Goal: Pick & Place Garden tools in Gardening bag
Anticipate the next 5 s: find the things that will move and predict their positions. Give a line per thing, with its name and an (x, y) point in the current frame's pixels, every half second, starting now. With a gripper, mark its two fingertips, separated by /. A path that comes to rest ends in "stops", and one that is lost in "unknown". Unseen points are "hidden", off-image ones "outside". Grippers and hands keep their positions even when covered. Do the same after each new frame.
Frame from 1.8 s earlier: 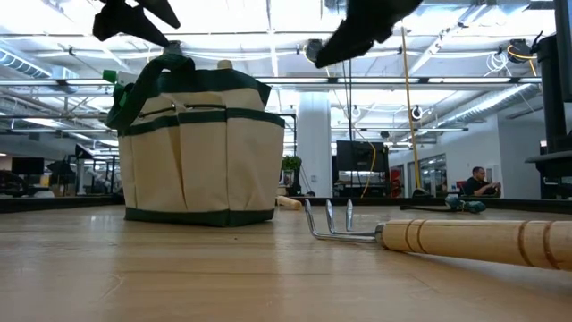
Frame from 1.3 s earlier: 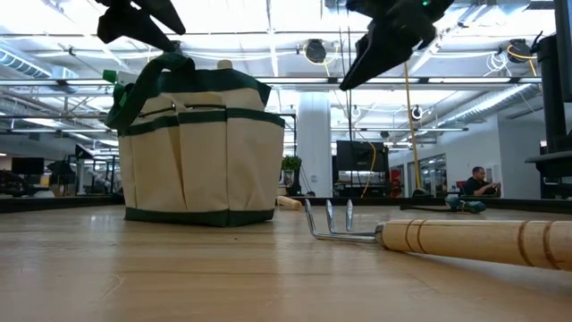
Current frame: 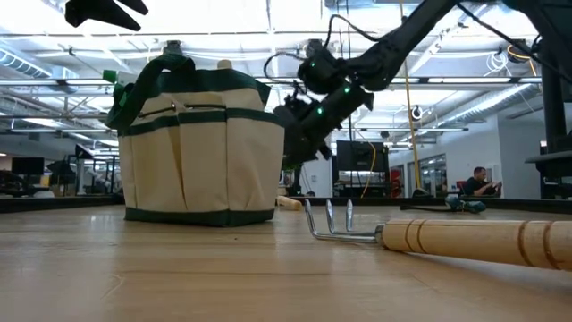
wooden-handled hand rake: (272, 200) (272, 200) (272, 200) (274, 198) (274, 189) (274, 180) (279, 124) (281, 77) (277, 61) (273, 44) (226, 10)
robot's left gripper: (142, 28)/(147, 13) (139, 28)/(146, 14) (140, 28)/(146, 14) (140, 28)/(147, 13) (140, 28)/(147, 13) (140, 28)/(147, 13) (153, 23)/(162, 8) (197, 7)/outside outside outside outside
robot's right gripper: (268, 158)/(279, 164) (278, 182)/(290, 188) (281, 187)/(293, 191) (286, 205)/(298, 206) (294, 207)/(298, 208) (296, 199)/(300, 199) (294, 127)/(297, 128) (301, 83)/(303, 84) (303, 78)/(304, 77) (303, 58)/(302, 54) (300, 14)/(298, 7)

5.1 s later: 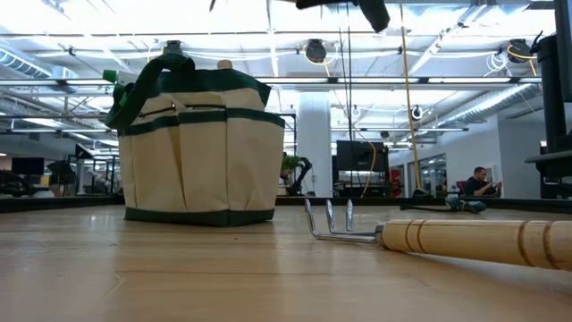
wooden-handled hand rake: (216, 3) hidden hidden hidden hidden hidden hidden hidden (131, 2) (150, 3) (166, 1)
robot's left gripper: outside outside outside outside (282, 0)/outside outside outside (246, 4)/outside (226, 10)/(229, 1) (228, 1)/outside outside
robot's right gripper: (298, 4)/outside outside outside outside outside outside outside outside outside outside outside

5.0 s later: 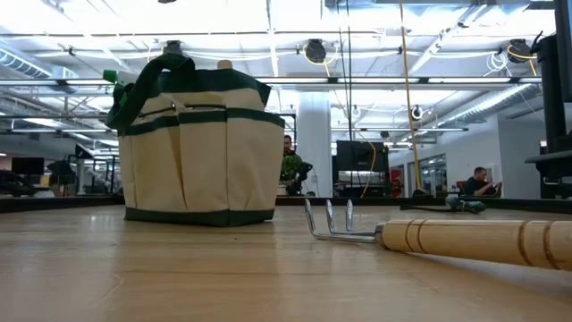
wooden-handled hand rake: (166, 1) hidden hidden hidden hidden hidden hidden (245, 6) (206, 14) (197, 49) (191, 68)
robot's right gripper: outside outside outside outside outside outside outside outside outside outside (185, 19)/(188, 26)

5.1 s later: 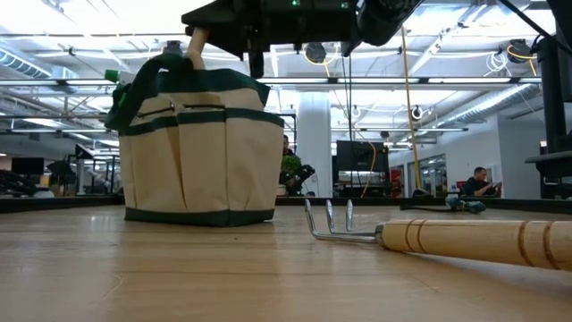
wooden-handled hand rake: (190, 72) (197, 89) (213, 89) (218, 104) (224, 124) hidden hidden hidden hidden hidden hidden
beige and green gardening bag: (198, 145) (196, 143) (202, 144) (202, 143) (210, 143) stops
garden tool with thick wooden handle: (209, 124) (210, 124) (216, 124) stops
robot's right gripper: (183, 18)/(185, 25) (187, 42)/(189, 49) (201, 23)/(203, 29) (200, 59)/(202, 64) (201, 89)/(204, 94) (202, 94)/(208, 103) (210, 50)/(216, 64) (301, 14)/(292, 32) (469, 9)/(422, 29) outside/(540, 52) outside

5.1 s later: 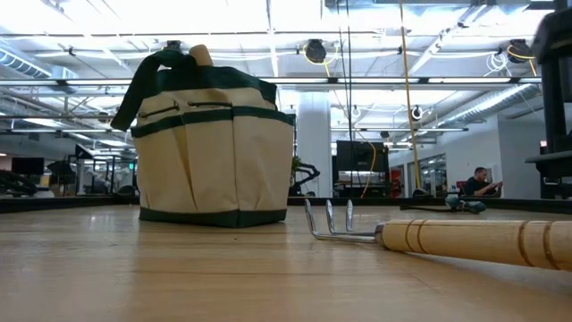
robot's right gripper: outside outside outside outside outside outside outside (432, 40)/(421, 48) outside outside outside

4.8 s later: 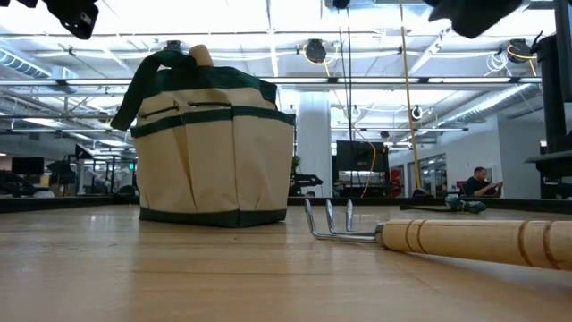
small wooden-handled shovel: hidden hidden (222, 18) (222, 51) (224, 75) (223, 86) hidden hidden hidden hidden hidden
robot's right gripper: outside outside outside (209, 18)/(211, 25) (209, 52)/(211, 58) (212, 67)/(214, 73) (198, 100)/(201, 105) (198, 105)/(203, 114) (194, 74)/(202, 94) (216, 2)/(221, 27) outside

